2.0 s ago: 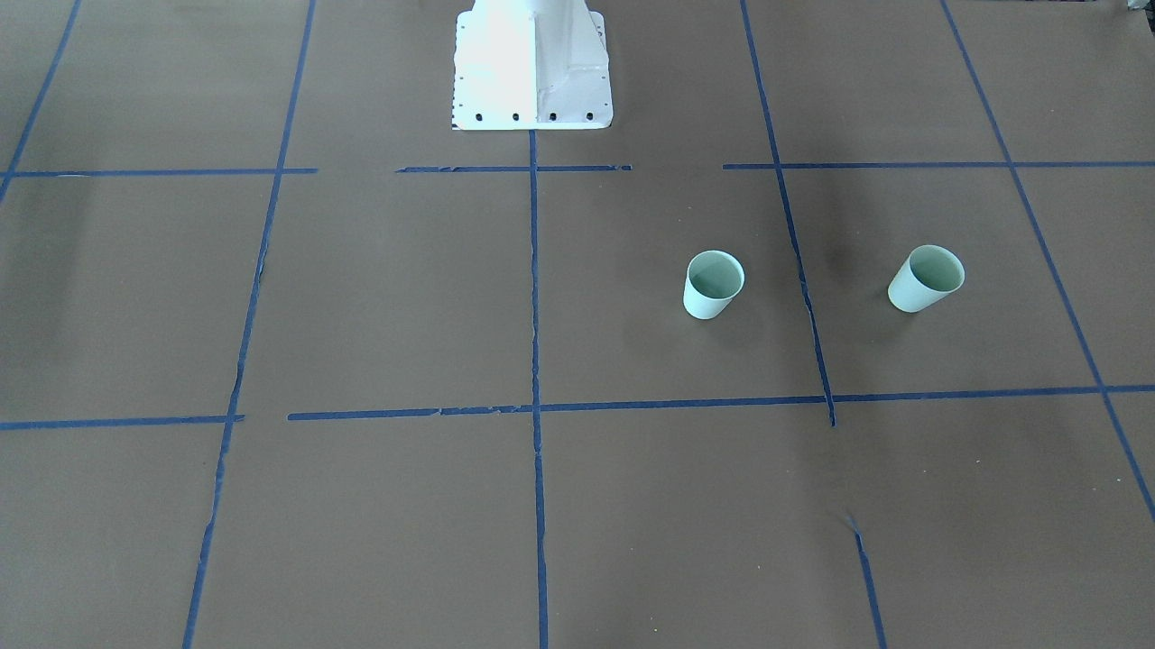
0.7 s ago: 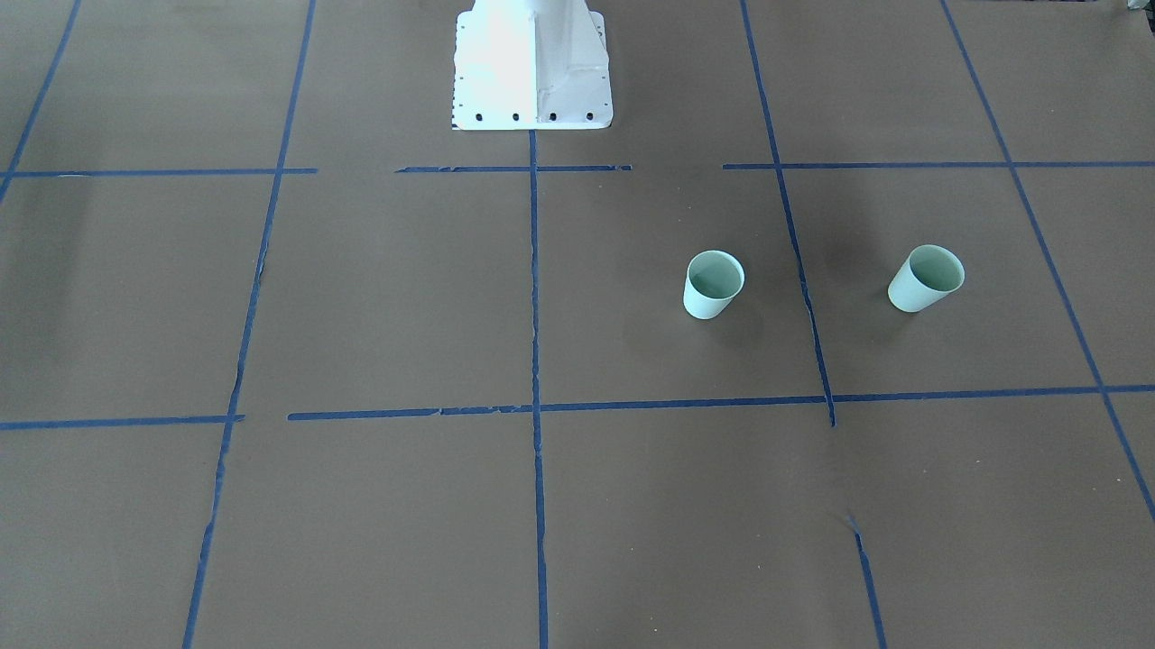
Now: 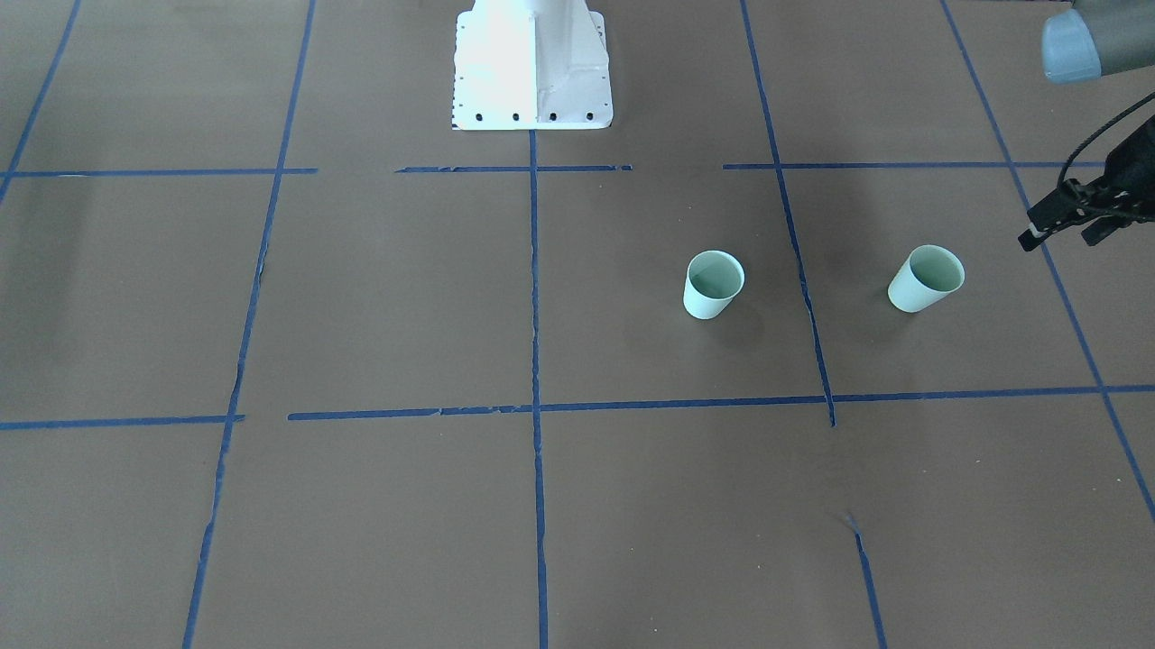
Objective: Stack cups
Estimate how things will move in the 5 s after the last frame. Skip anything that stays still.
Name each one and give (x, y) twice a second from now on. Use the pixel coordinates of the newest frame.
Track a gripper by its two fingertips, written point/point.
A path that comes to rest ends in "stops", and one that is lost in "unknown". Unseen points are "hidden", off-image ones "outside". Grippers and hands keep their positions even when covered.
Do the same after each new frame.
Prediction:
mint green cup: (926, 278) (926, 278) (926, 278) (926, 278) (926, 278) (920, 248) (914, 217) (908, 186) (834, 209) (760, 232) (741, 246)
robot's left gripper: (1084, 242)/(1026, 246) (1017, 256)/(963, 262) (989, 265)/(936, 268) (968, 271)/(918, 272) (946, 278)/(932, 279) (949, 248)/(947, 248) (974, 199)/(973, 199) (929, 184)/(927, 184) (823, 209)/(821, 209) (771, 232)/(769, 232) (757, 248)/(755, 248)

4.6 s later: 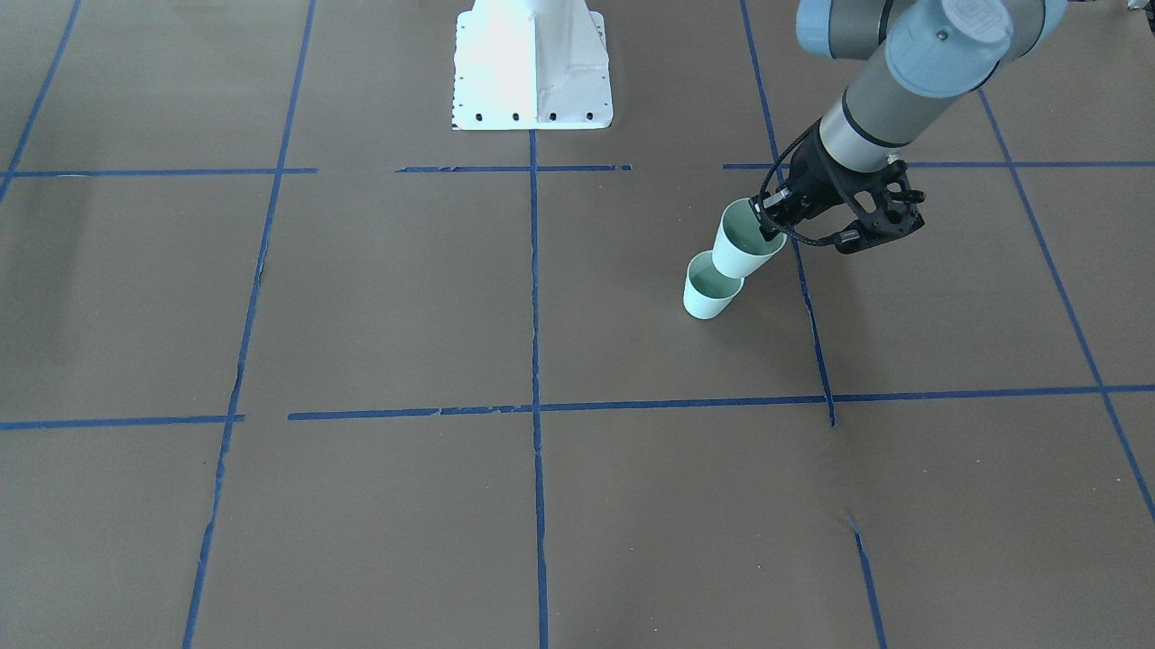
mint green cup: (747, 236) (740, 248) (731, 259) (716, 274) stops
robot's left gripper: (767, 235)/(765, 235) (756, 249)/(754, 250) (753, 256)/(751, 257) (754, 257)/(743, 260) (781, 241)/(723, 252) (876, 266)/(809, 271) (1085, 298)/(1003, 292) outside outside outside outside

